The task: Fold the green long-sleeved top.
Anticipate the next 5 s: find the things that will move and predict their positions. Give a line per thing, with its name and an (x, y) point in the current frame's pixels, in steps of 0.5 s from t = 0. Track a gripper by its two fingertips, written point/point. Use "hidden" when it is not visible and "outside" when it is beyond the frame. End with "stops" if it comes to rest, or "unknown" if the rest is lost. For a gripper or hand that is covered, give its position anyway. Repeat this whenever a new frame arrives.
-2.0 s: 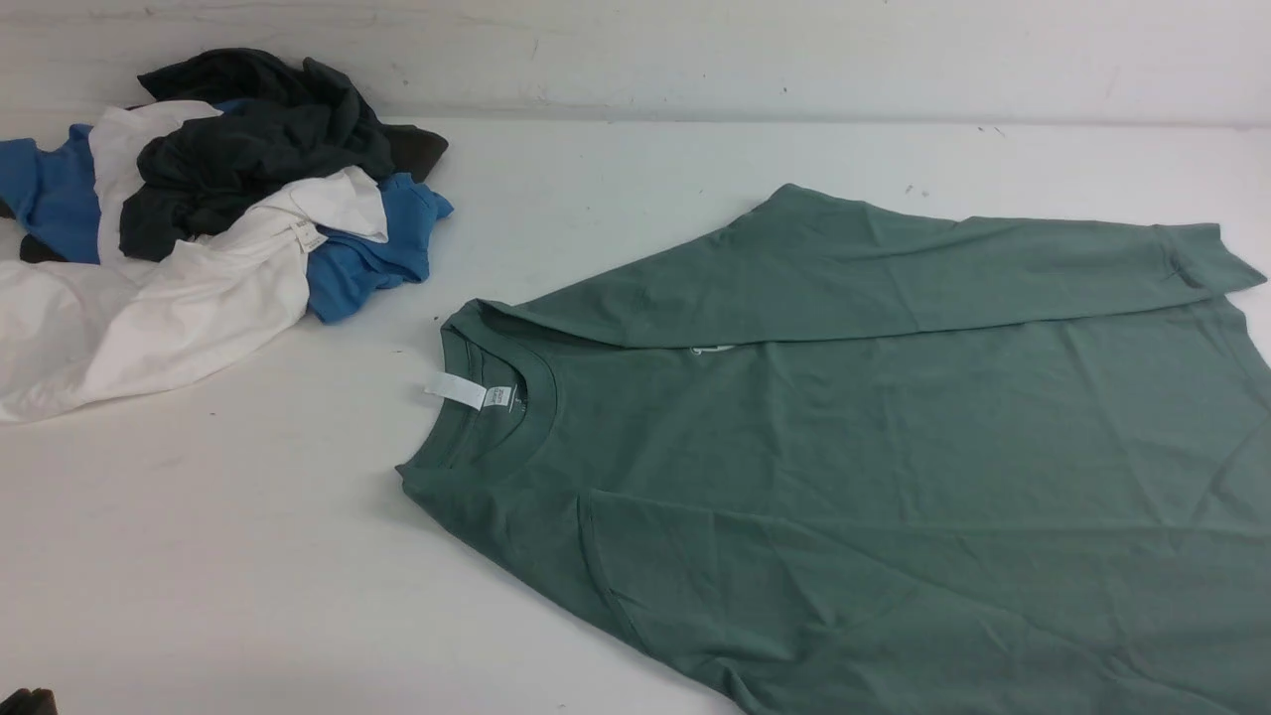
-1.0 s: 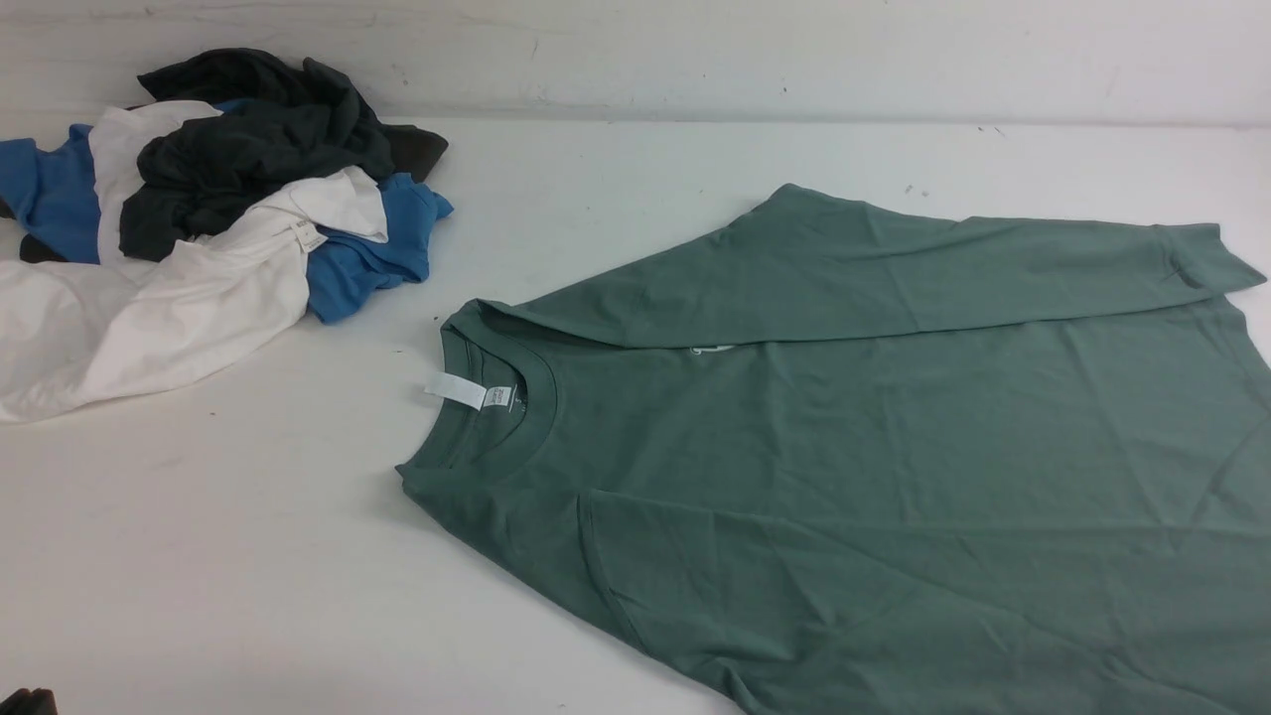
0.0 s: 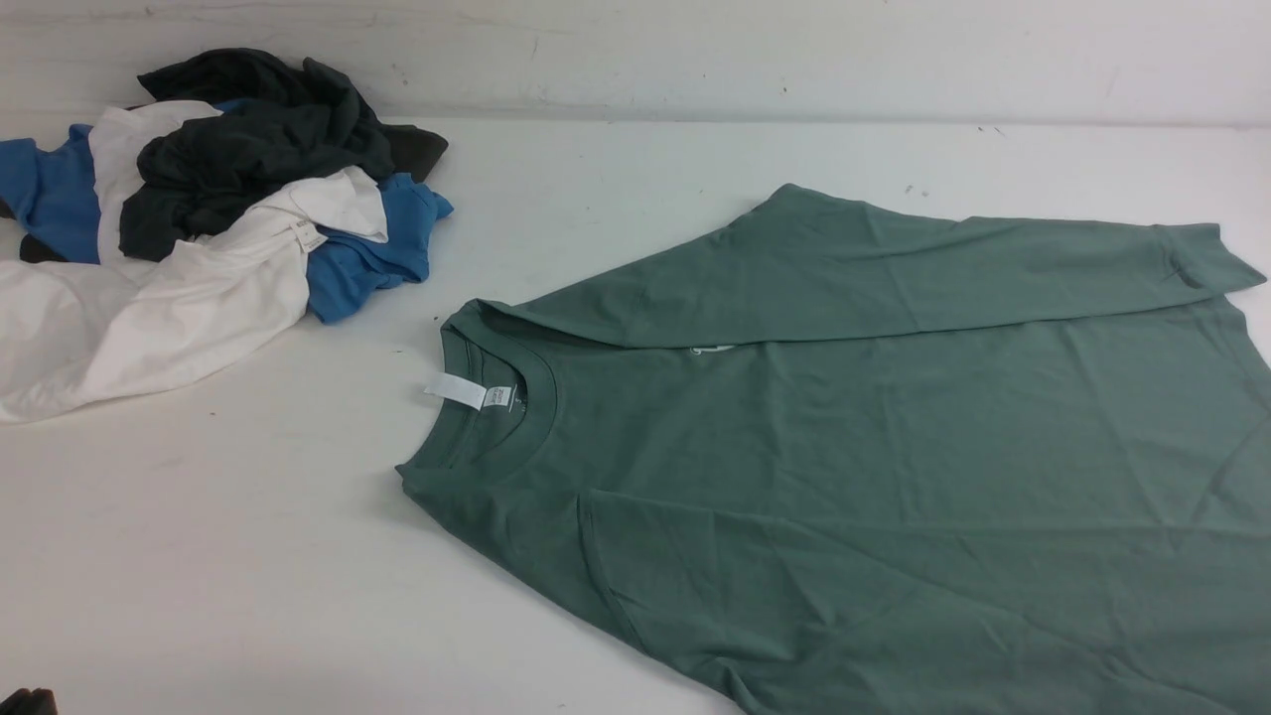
robot's left gripper: outside outside outside (173, 696)/(173, 696) (181, 684)/(181, 684) outside (292, 707)/(292, 707) outside outside outside outside

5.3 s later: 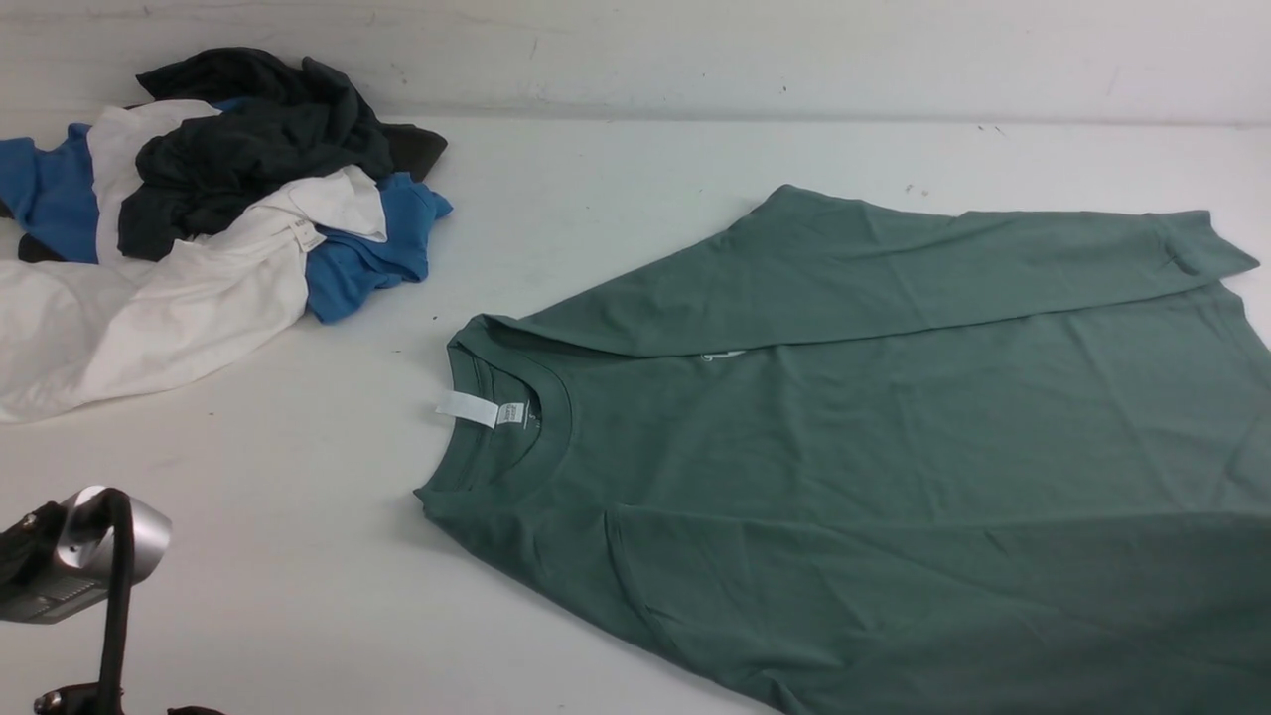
green long-sleeved top: (918, 459) (922, 449) (924, 443) (921, 449) (921, 449) (921, 449) (921, 449) (921, 449) (890, 468) (838, 500) (784, 513)
robot's left gripper: outside outside (303, 652)/(303, 652) (253, 436)/(260, 434) (315, 345)/(344, 335) (409, 507)/(445, 490) (445, 502)/(485, 492) (444, 515)/(502, 498) (454, 529)/(510, 512) (347, 580)/(349, 580) (207, 591)/(220, 594)

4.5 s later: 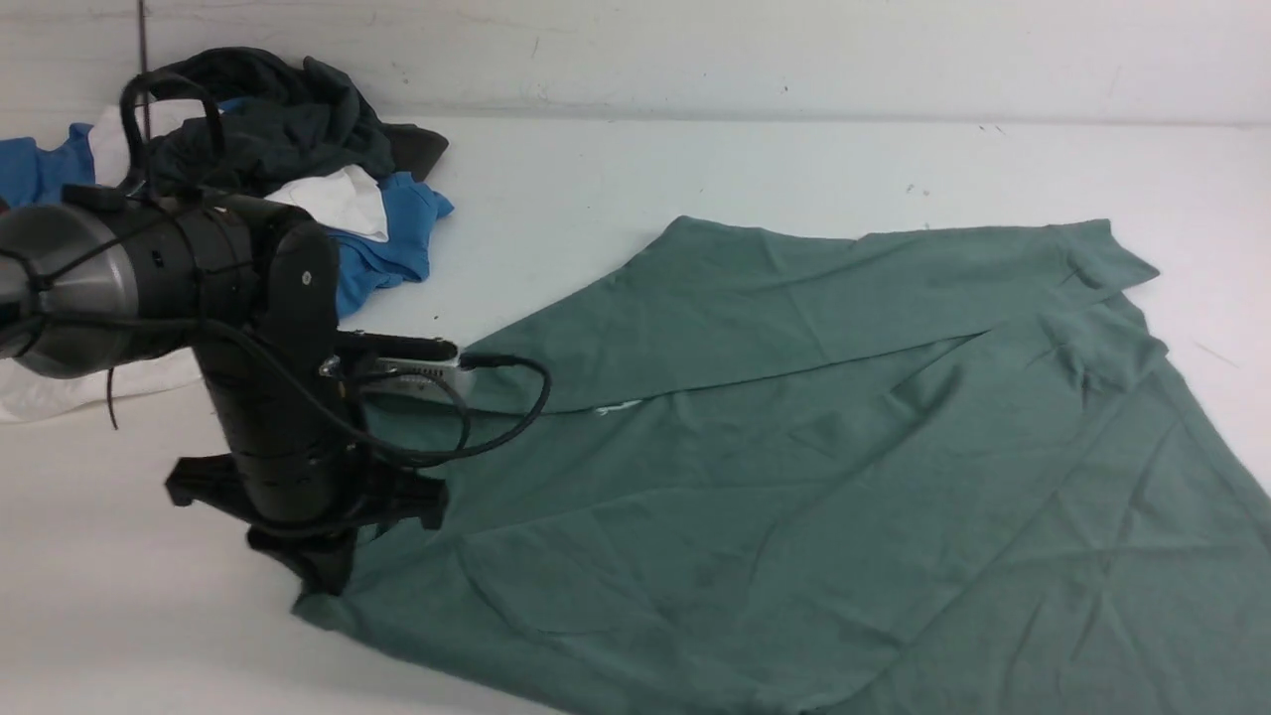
green long-sleeved top: (838, 500) (784, 513) (763, 518) (763, 518) (767, 510) (774, 495) (778, 492) (776, 504) (775, 516) stops
robot's left gripper: (347, 580)/(349, 580) (207, 591)/(220, 594) (177, 593)/(233, 604) (176, 596)/(234, 605) (197, 573)/(251, 581) (216, 426)/(216, 426) (247, 444)/(247, 444) (267, 448)/(267, 448) (248, 411)/(249, 411) (251, 700)/(263, 700) (165, 649)/(245, 646)
robot's right gripper: outside outside (1165, 279)/(1209, 289) (1064, 278)/(1103, 288) (1066, 292)/(1073, 293) (1195, 58)/(1198, 58) outside (1256, 600)/outside (1247, 582)/outside outside (1219, 582)/outside

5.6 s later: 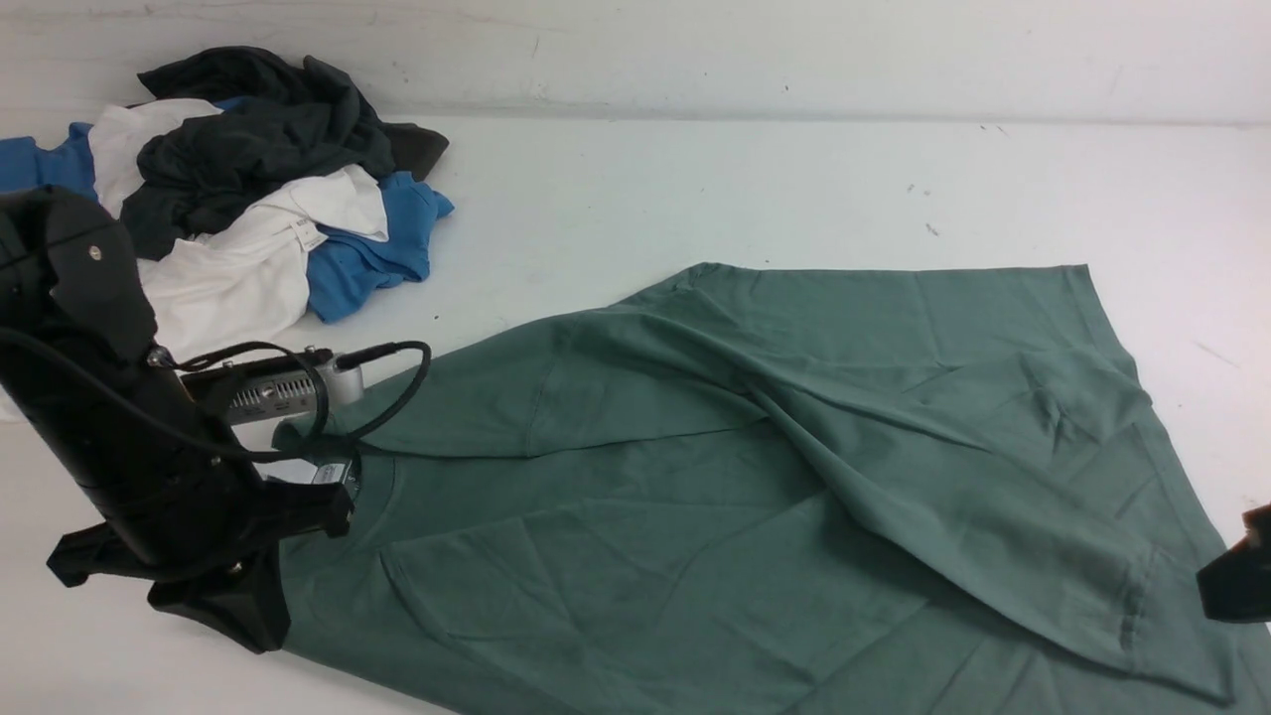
green long-sleeved top: (775, 518) (775, 518) (775, 518) (766, 519) (751, 521) (739, 522) (726, 527) (727, 499) (732, 443) (722, 403) (721, 386)
robot's left gripper: (270, 639)/(270, 639) (224, 606)/(272, 600) (216, 675)/(304, 660) (267, 663)/(271, 662) (202, 675)/(206, 674) (199, 674)/(203, 673) (178, 661)/(181, 660) (149, 618)/(153, 618) (213, 424)/(216, 423) (294, 378)/(297, 377) (286, 356)/(320, 341)
robot's right gripper: (1214, 594)/outside (1211, 571)/outside (1210, 567)/outside outside outside outside outside outside (1214, 324)/(1224, 323) (1086, 212)/(1094, 212) (1020, 232)/(1064, 231)

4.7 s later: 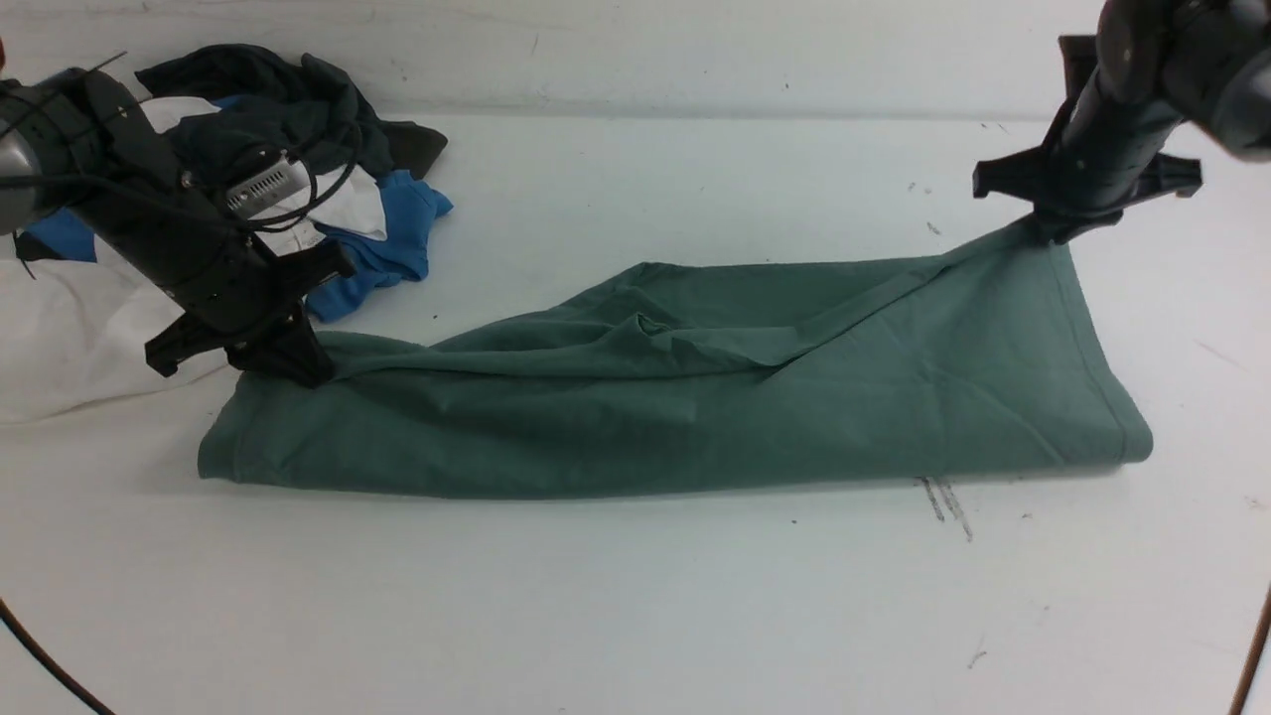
green long-sleeved top: (725, 383) (719, 387) (719, 387) (719, 387) (723, 389) (745, 453) (761, 555) (765, 577) stops
robot's left gripper: (322, 374)/(326, 371) (233, 307)/(287, 291) (207, 429)/(261, 419) (201, 459)/(255, 451) (256, 477)/(270, 476) (244, 520)/(251, 519) (196, 671)/(205, 670) (175, 669)/(223, 663) (173, 657)/(227, 650) (174, 656)/(228, 649) (184, 647)/(237, 639)
robot's right gripper: (1045, 232)/(1054, 232) (1034, 195)/(1095, 193) (1066, 274)/(1135, 275) (1095, 455)/(1168, 456) (1099, 488)/(1135, 491) (1180, 577)/(1184, 577) outside (1245, 548)/outside (881, 441)/(918, 430) (734, 541)/(755, 508) (733, 553)/(750, 526)

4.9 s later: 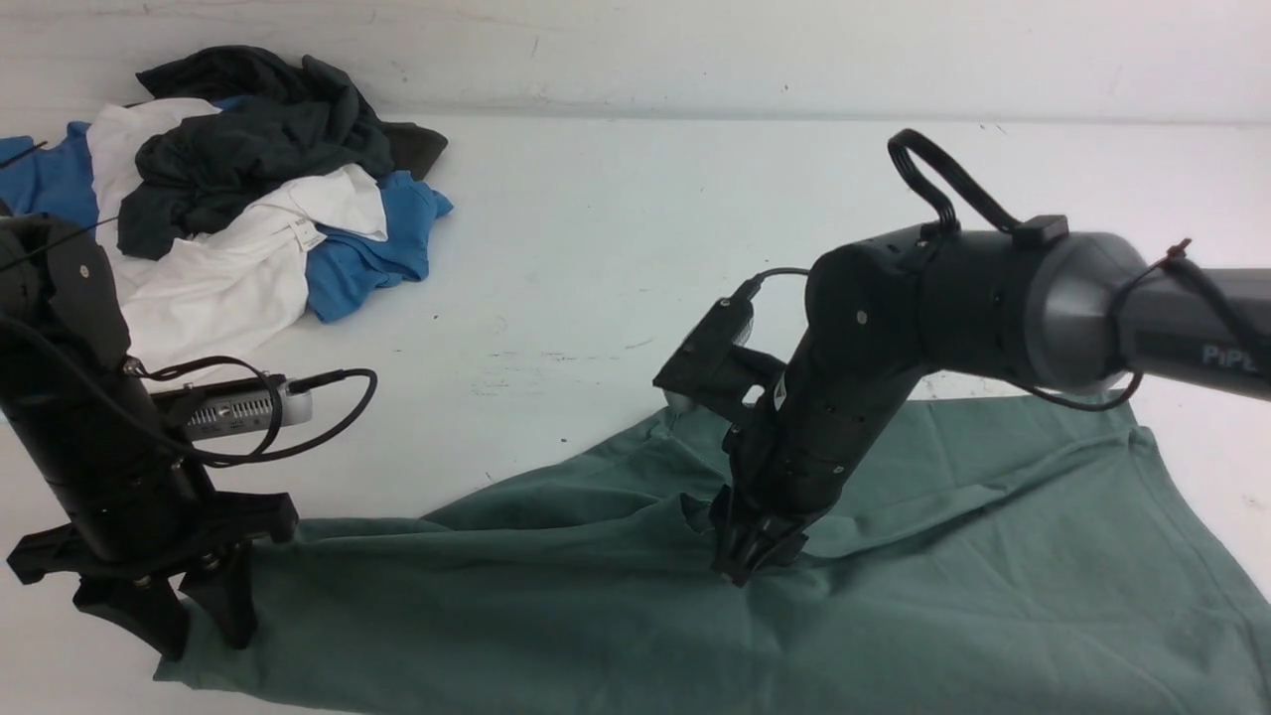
green long-sleeved top: (765, 578) (761, 561) (761, 558) (761, 558) (761, 558) (761, 557) (761, 554) (770, 528) (775, 516) stops
robot's left gripper: (184, 647)/(237, 640) (182, 609)/(235, 603) (186, 565)/(238, 559) (186, 565)/(238, 559) (194, 564)/(246, 558) (194, 564)/(246, 558) (194, 564)/(246, 558) (194, 564)/(245, 558) (195, 545)/(247, 539) (166, 604)/(222, 597) (209, 595)/(275, 588)
robot's right gripper: (732, 557)/(753, 522) (732, 401)/(733, 399) (683, 373)/(703, 347) (984, 275)/(992, 271) (1139, 397)/(1150, 397) (1116, 438)/(1154, 435) (1134, 397)/(1137, 397) (1137, 315)/(1140, 315) (1126, 335)/(1188, 335) (1174, 438)/(1175, 439) (1181, 550)/(1181, 550)

